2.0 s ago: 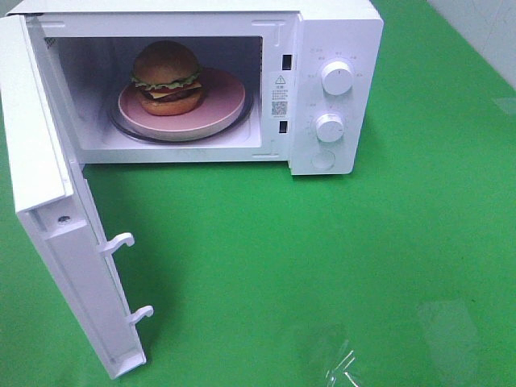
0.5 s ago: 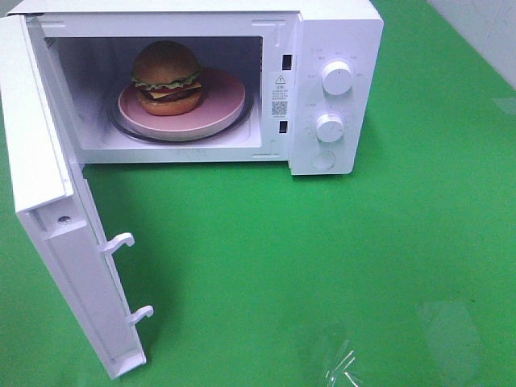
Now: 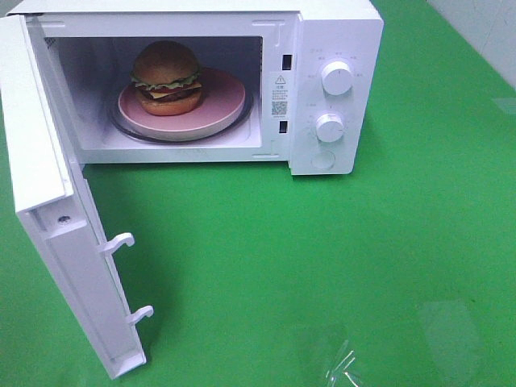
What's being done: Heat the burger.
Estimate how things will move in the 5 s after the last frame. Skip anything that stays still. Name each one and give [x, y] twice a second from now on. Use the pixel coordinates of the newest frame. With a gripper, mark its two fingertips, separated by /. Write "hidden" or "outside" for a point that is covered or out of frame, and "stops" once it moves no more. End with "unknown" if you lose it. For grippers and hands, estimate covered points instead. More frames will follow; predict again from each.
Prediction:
white microwave door: [63, 185] [63, 185] [63, 185] [63, 185] [63, 185] [63, 185] [101, 164] [144, 135] [165, 106] [164, 101] [164, 98]
left gripper: outside outside outside outside outside [5, 139]/[3, 187] [46, 132]/[42, 177] [102, 122]/[98, 162] [172, 107]/[176, 139] [218, 98]/[227, 127] [241, 94]/[255, 116]

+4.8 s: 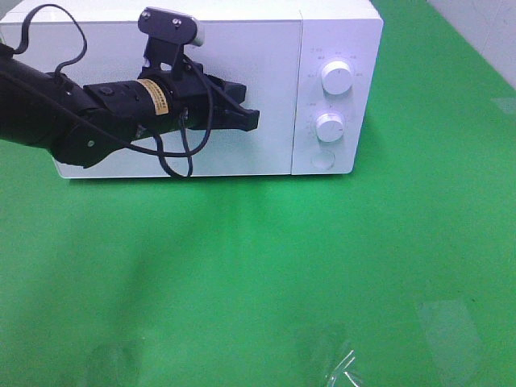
left gripper: [245, 92]/[258, 119] [234, 96]/[251, 111] [253, 146]/[248, 176] [206, 184]/[194, 237] [40, 118]/[40, 190] outside outside outside outside outside outside

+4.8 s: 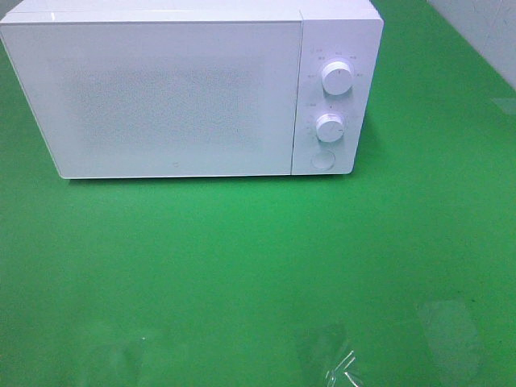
right gripper: outside outside outside outside outside [476, 74]/[513, 71] [459, 94]/[511, 103] [416, 107]/[474, 116] [367, 116]/[428, 122] [318, 126]/[382, 127] [306, 123]/[369, 125]

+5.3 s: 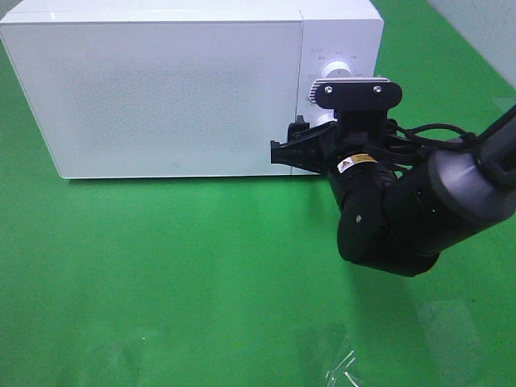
right gripper: [299, 122]/[362, 123] [301, 122]/[358, 124] [305, 124]/[353, 125] [310, 125]/[348, 126] [315, 125]/[344, 128] [320, 119]/[339, 136] [327, 113]/[331, 142] [329, 113]/[329, 142] [328, 113]/[329, 143] [317, 107]/[321, 153] [313, 110]/[323, 153]

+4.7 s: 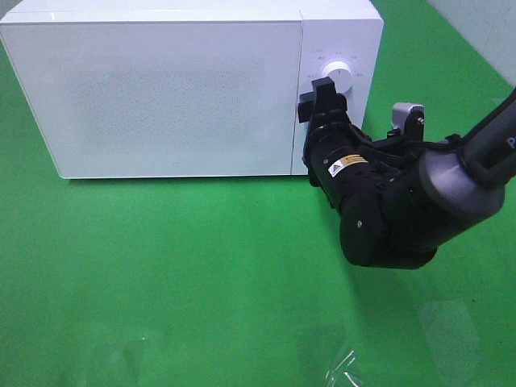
right gripper: [308, 102]/[315, 162] [318, 116]/[330, 145] [328, 130]/[346, 128] [334, 139]/[355, 118] outside outside outside outside outside outside outside

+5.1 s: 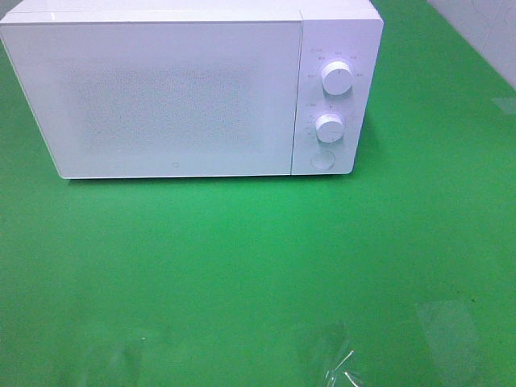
right gripper: outside outside [489, 102]/[509, 99] [452, 138]/[471, 138] [400, 153]/[417, 154] [349, 168]/[363, 171] [337, 162]/[349, 166] [350, 167]/[355, 177] [341, 175]/[343, 186] [328, 170]/[331, 180] [325, 162]/[327, 171]

